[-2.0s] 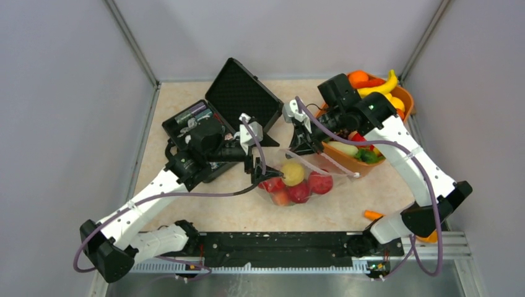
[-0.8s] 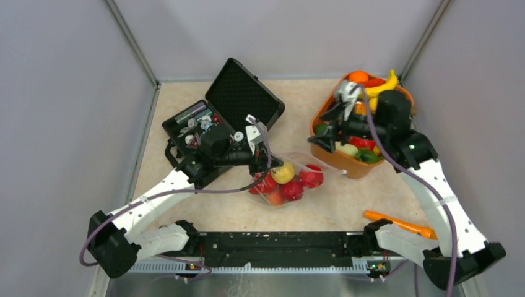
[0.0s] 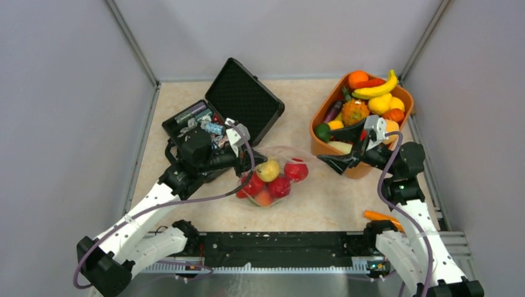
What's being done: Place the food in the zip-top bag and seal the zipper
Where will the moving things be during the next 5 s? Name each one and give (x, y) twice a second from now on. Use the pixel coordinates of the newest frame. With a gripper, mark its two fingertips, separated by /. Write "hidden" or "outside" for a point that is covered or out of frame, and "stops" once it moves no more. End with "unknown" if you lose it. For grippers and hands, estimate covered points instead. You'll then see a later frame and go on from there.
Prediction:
clear zip-top bag of toy food: (274, 174) (268, 175) (268, 176) (265, 176) (263, 176) (262, 176) (262, 174) (262, 171) (263, 176) (263, 180) (264, 180)
robot's left gripper: (267, 158)/(267, 158) (259, 159)/(259, 159) (258, 161)/(258, 161) (258, 160)/(258, 160) (257, 160)/(257, 160) (255, 158)/(255, 158) (255, 156)/(256, 158) (244, 131)/(258, 156) (289, 144)/(294, 171) (303, 148)/(304, 162) (305, 154)/(305, 159)
robot's right gripper: (318, 153)/(327, 131) (314, 167)/(319, 147) (313, 159)/(320, 142) (311, 164)/(315, 149) (308, 166)/(311, 155) (309, 161)/(310, 159) (309, 158)/(309, 158) (305, 152)/(305, 151) (304, 158)/(304, 158) stops

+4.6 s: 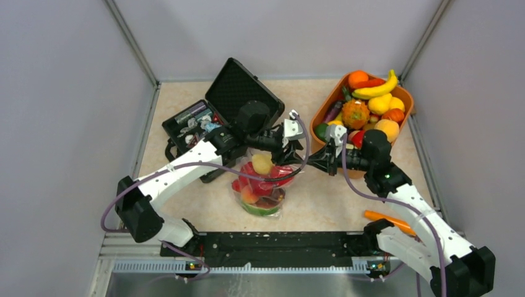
robot's left gripper: (303, 150)/(304, 162) (306, 157)/(306, 159) (303, 157)/(303, 157) (296, 155)/(296, 155) (295, 155)/(295, 155) (297, 155)/(297, 155) (295, 152)/(295, 152) (291, 144)/(295, 160) (295, 150)/(296, 159) (293, 156)/(293, 159) (293, 157)/(293, 157)

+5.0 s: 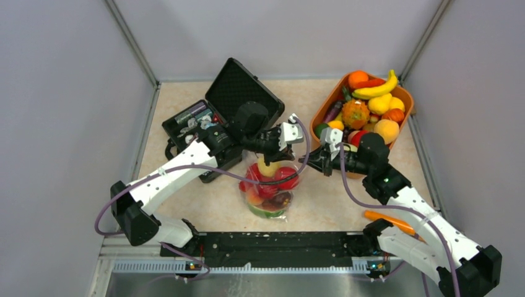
clear zip-top bag of toy food: (269, 180) (270, 180) (270, 180) (271, 181) (271, 181) (273, 181) (278, 181) (283, 180) (286, 180) stops
robot's left gripper: (293, 157)/(293, 157) (288, 155)/(289, 155) (291, 153)/(292, 156) (289, 154)/(290, 159) (289, 156)/(289, 157) (279, 151)/(279, 152) (283, 150)/(284, 152) (288, 153)/(288, 154) (289, 152)/(289, 153) (283, 149)/(284, 151) (274, 146)/(275, 148)
robot's right gripper: (298, 158)/(298, 158) (299, 157)/(299, 157) (298, 158)/(298, 158) (298, 157)/(298, 157) (298, 157)/(298, 157) (299, 157)/(299, 157) (297, 160)/(300, 146) (291, 159)/(293, 151) (291, 155)/(292, 153) (296, 153)/(296, 153) (297, 153)/(297, 153)

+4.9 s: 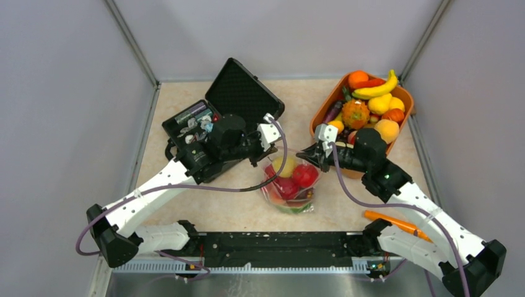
robot's left gripper: (275, 147)/(276, 148) (275, 148)/(275, 149) (275, 149)/(276, 150) (276, 149)/(276, 150) (276, 149)/(277, 151) (275, 149)/(275, 150) (260, 144)/(261, 145) (251, 144)/(252, 145) (248, 143)/(249, 144) (228, 136)/(239, 143) (217, 129)/(237, 137)
robot's right gripper: (296, 153)/(297, 153) (291, 150)/(295, 130) (285, 154)/(288, 136) (282, 152)/(283, 138) (278, 148)/(278, 145) (280, 147)/(280, 147) (282, 147)/(282, 147) (283, 147)/(283, 147) (284, 147)/(284, 147) (284, 147)/(284, 147) (287, 141)/(287, 141)

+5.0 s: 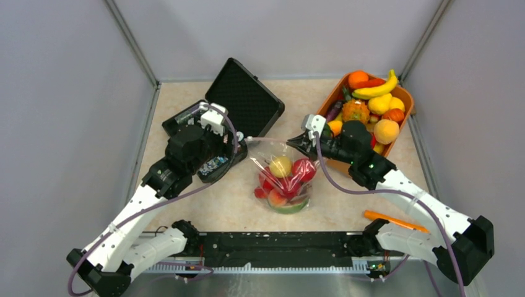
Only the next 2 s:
robot's left gripper: (217, 129)/(237, 137) (214, 128)/(239, 135) (212, 132)/(237, 131) (189, 140)/(212, 128) (178, 139)/(201, 125)
robot's right gripper: (287, 141)/(287, 141) (289, 134)/(296, 124) (309, 125)/(333, 117) (362, 109)/(387, 117) (356, 112)/(381, 118)

